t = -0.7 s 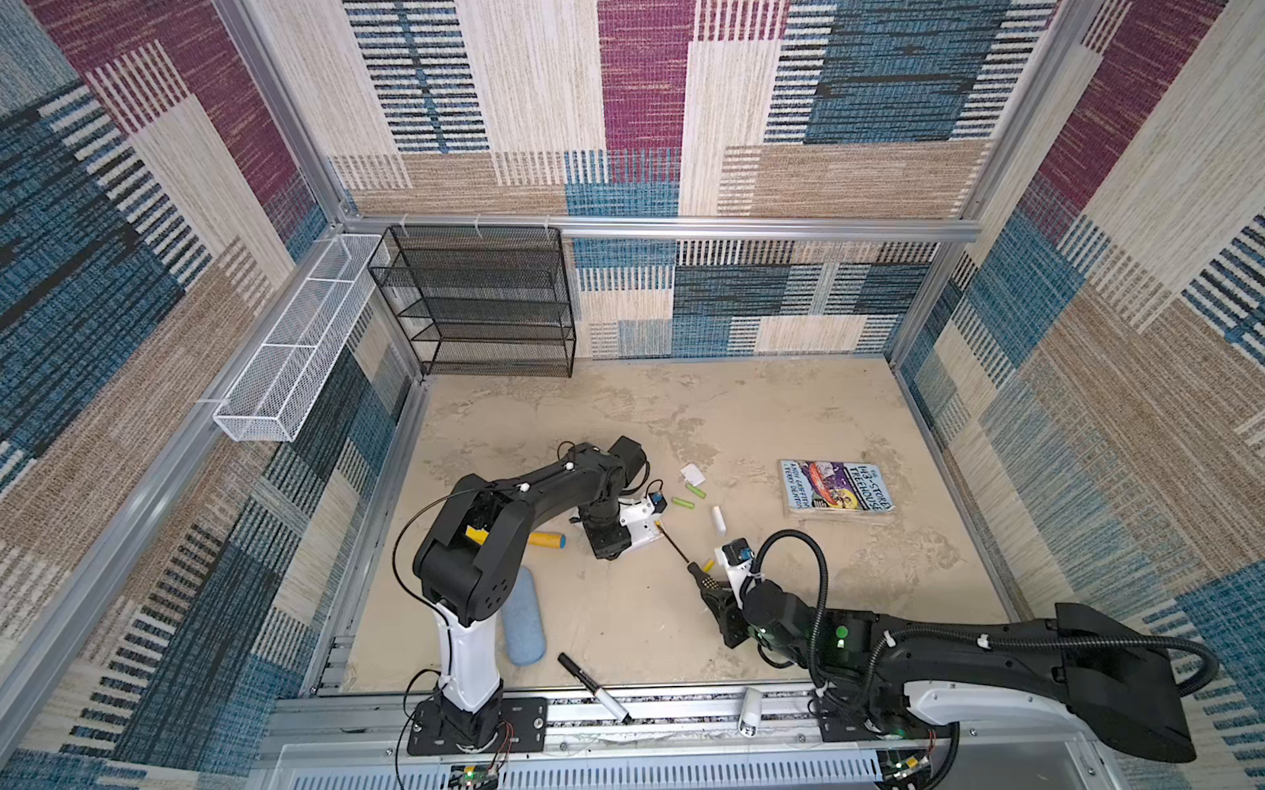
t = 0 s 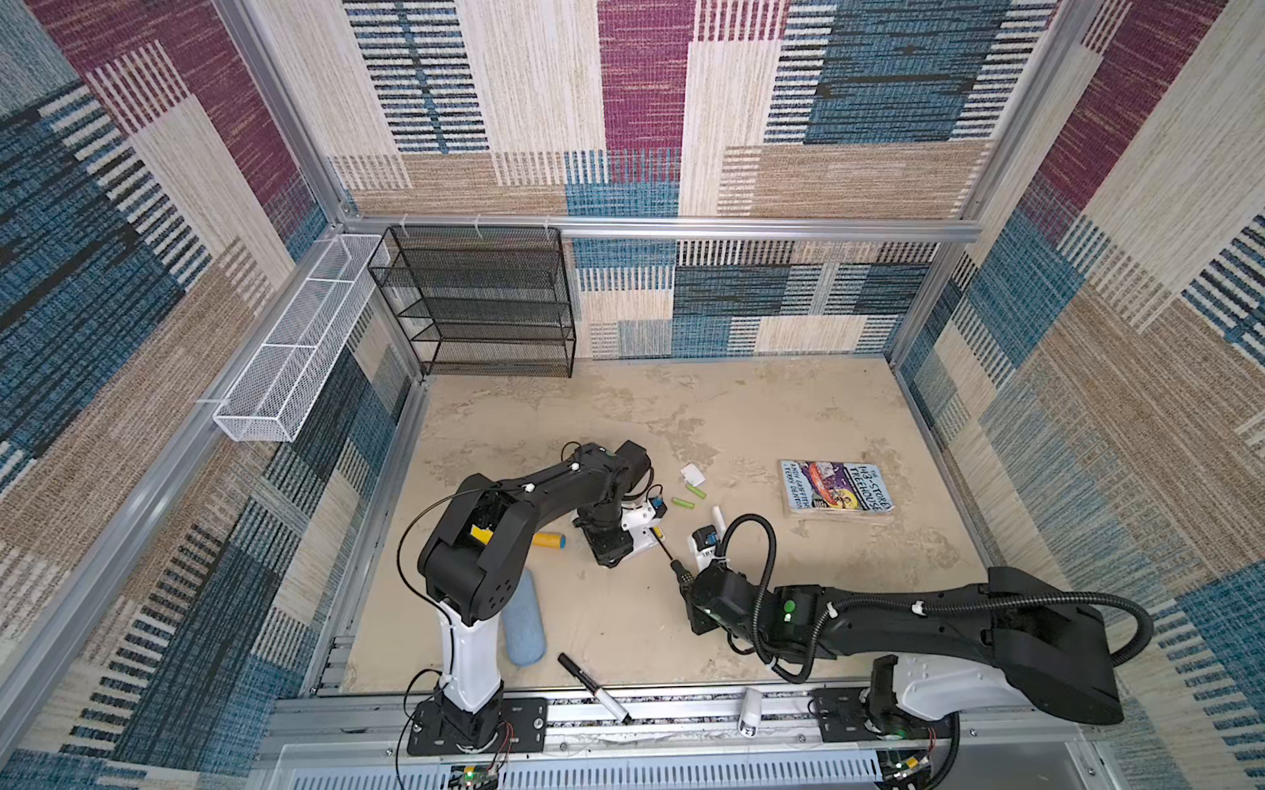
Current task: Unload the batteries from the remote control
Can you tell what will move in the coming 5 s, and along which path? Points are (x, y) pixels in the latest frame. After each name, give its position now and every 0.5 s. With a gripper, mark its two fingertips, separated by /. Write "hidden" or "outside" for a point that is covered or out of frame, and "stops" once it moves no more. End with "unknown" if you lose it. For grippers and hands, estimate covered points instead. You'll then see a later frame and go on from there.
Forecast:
black and yellow screwdriver: (678, 569) (680, 569) (683, 567) (723, 548) (752, 549) stops
robot's left gripper: (601, 545)/(612, 568) (601, 546)/(613, 568) (599, 550)/(613, 573) (598, 549)/(613, 572) (597, 548)/(612, 570) (596, 544)/(611, 567) (593, 540)/(614, 572) (594, 521)/(621, 561) (592, 498)/(623, 536) (525, 465)/(572, 489) (491, 477)/(540, 485)
robot's right gripper: (682, 589)/(694, 585) (681, 588)/(693, 585) (685, 587)/(698, 584) (722, 571)/(735, 570) (756, 566)/(769, 568) (749, 572)/(762, 574) (747, 573)/(760, 576) (732, 571)/(769, 576) (726, 542)/(775, 545) (770, 471)/(821, 475) (800, 467)/(850, 469)

